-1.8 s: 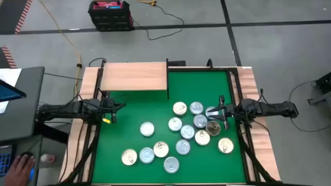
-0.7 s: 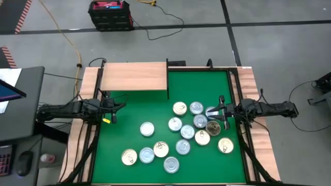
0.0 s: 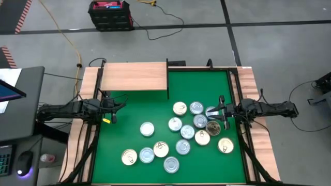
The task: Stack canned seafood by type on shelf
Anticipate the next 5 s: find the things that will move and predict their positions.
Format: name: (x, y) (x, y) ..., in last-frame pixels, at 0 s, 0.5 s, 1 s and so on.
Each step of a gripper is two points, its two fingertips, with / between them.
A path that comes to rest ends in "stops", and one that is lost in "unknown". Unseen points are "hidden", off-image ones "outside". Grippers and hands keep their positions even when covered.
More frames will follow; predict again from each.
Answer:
silver can with green label: (196, 108) (196, 108) (196, 108) (196, 108) (196, 108) (196, 108) (196, 108) (196, 108) (196, 108) (198, 106) (203, 99)
robot's left gripper: (126, 105)/(126, 105) (126, 105)/(126, 105) (125, 96)/(125, 96) (122, 93)/(122, 93) (120, 89)/(120, 89) (120, 89)/(120, 89) (130, 96)/(130, 96) (143, 92)/(145, 96) (148, 96)/(150, 99) (148, 99)/(150, 102) (149, 100)/(150, 103)
robot's right gripper: (208, 116)/(207, 112) (208, 116)/(207, 112) (208, 116)/(207, 112) (208, 115)/(207, 111) (231, 90)/(229, 86) (214, 90)/(213, 89) (204, 92)/(206, 92) (201, 103)/(203, 101) (200, 105)/(202, 103) (203, 102)/(203, 102) (209, 96)/(210, 96)

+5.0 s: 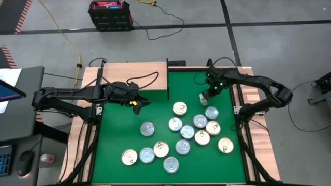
silver can with green label: (203, 99) (203, 99) (203, 99) (200, 98) (196, 98) (188, 94) (177, 92) (173, 96) (169, 93) (154, 84) (154, 75)
robot's left gripper: (149, 100)/(150, 103) (147, 94)/(150, 97) (147, 94)/(150, 99) (141, 88)/(144, 93) (139, 87)/(142, 92) (152, 85)/(154, 92) (168, 85)/(171, 96) (173, 91)/(173, 101) (169, 93)/(169, 98) (150, 83)/(151, 88) (150, 71)/(152, 75)
robot's right gripper: (209, 96)/(210, 96) (202, 97)/(206, 94) (201, 101)/(208, 96) (199, 104)/(206, 99) (201, 104)/(204, 100) (186, 98)/(187, 92) (180, 98)/(181, 92) (180, 104)/(180, 98) (178, 102)/(178, 93) (184, 87)/(188, 76) (183, 84)/(189, 74)

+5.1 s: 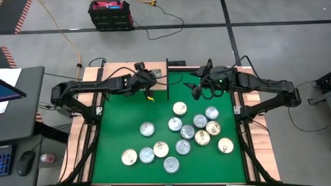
silver can: (212, 113) (212, 113) (212, 113) (212, 113) (212, 113) (212, 113) (196, 107) (190, 104) stops
robot's left gripper: (152, 72)/(153, 76) (151, 76)/(153, 85) (150, 80)/(154, 89) (152, 96)/(156, 105) (152, 90)/(156, 100) (147, 91)/(151, 100) (145, 89)/(149, 99) (146, 93)/(150, 102) (171, 103)/(173, 114) (167, 107)/(171, 116) (158, 111)/(161, 117)
robot's right gripper: (184, 83)/(190, 74) (184, 82)/(191, 74) (190, 95)/(195, 88) (203, 110)/(209, 104) (215, 113)/(220, 107) (225, 116)/(230, 109) (196, 111)/(200, 105) (193, 104)/(197, 97) (195, 98)/(199, 94) (183, 107)/(185, 101) (175, 109)/(177, 102)

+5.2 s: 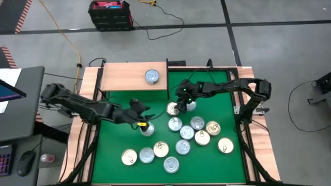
gold can with blue and red label: (173, 108) (174, 108) (179, 100) (177, 99) (176, 99) (177, 99) (181, 99) (173, 100) (170, 100) (168, 99) (153, 89)
silver can: (190, 104) (190, 104) (204, 111) stops
robot's left gripper: (151, 108)/(154, 114) (147, 106)/(150, 111) (147, 106)/(150, 112) (148, 103)/(151, 108) (146, 96)/(151, 104) (146, 96)/(149, 106) (149, 99)/(151, 109) (163, 92)/(165, 103) (167, 97)/(167, 108) (169, 99)/(169, 105) (151, 88)/(153, 95)
robot's right gripper: (174, 108)/(177, 102) (179, 103)/(179, 102) (186, 94)/(187, 93) (183, 100)/(184, 93) (179, 104)/(181, 95) (175, 102)/(176, 96) (181, 105)/(182, 99) (173, 106)/(173, 98) (171, 105)/(171, 97) (171, 106)/(171, 97) (177, 94)/(179, 83)

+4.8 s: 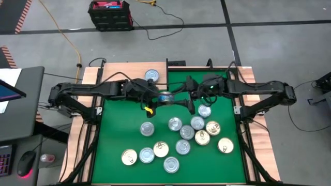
gold can with blue and red label: (166, 98) (133, 75) (129, 76) (127, 75) (126, 75) (121, 73) (117, 73) stops
robot's left gripper: (164, 96)/(165, 103) (128, 74)/(132, 80) (123, 72)/(126, 78) (120, 78)/(124, 88) (122, 73)/(129, 84) (125, 69)/(129, 80) (121, 65)/(126, 75) (137, 99)/(139, 109) (144, 114)/(147, 124) (146, 107)/(150, 114) (147, 109)/(150, 116)
robot's right gripper: (173, 102)/(173, 91) (177, 89)/(181, 79) (174, 91)/(177, 81) (174, 91)/(177, 82) (174, 90)/(177, 80) (173, 89)/(177, 80) (173, 89)/(177, 79) (174, 95)/(176, 87) (182, 119)/(183, 113) (180, 122)/(182, 116) (185, 115)/(186, 113)

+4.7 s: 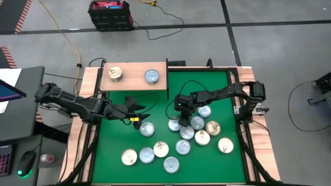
silver can with blue label: (175, 124) (181, 120) (186, 116) (187, 115) (187, 114) (185, 113) (174, 108) (162, 85) (152, 74) stops
robot's left gripper: (146, 108)/(150, 115) (147, 109)/(150, 116) (147, 109)/(150, 116) (143, 96)/(146, 103) (133, 90)/(137, 97) (138, 97)/(141, 105) (150, 103)/(152, 111) (142, 84)/(146, 92) (130, 83)/(135, 89) (126, 83)/(130, 89) (127, 84)/(130, 91)
robot's right gripper: (181, 121)/(182, 117) (187, 110)/(188, 108) (187, 106)/(189, 104) (187, 115)/(191, 107) (185, 117)/(189, 110) (184, 115)/(185, 111) (171, 112)/(170, 106) (162, 87)/(162, 80) (150, 79)/(150, 73) (150, 82)/(150, 74) (150, 82)/(151, 73)

